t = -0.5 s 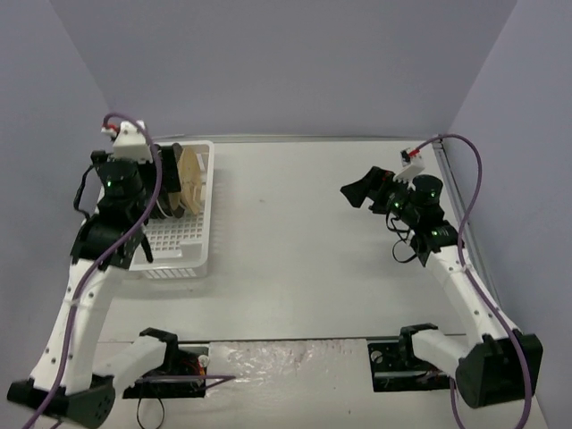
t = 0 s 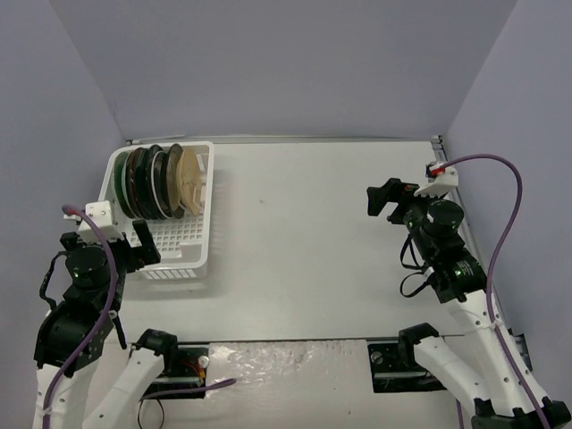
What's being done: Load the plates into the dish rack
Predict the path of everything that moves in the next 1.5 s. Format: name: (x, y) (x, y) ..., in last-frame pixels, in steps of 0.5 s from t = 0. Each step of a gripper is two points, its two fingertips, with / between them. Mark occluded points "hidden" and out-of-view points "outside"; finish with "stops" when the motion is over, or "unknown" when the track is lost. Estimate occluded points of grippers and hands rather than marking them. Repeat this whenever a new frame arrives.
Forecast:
robot's left gripper: (106, 239)/(151, 231) (98, 262)/(143, 252) (108, 263)/(151, 253) (111, 260)/(154, 250)
robot's right gripper: (370, 187)/(405, 191) (389, 193)/(427, 199) (394, 194)/(433, 201) (395, 193)/(434, 200)

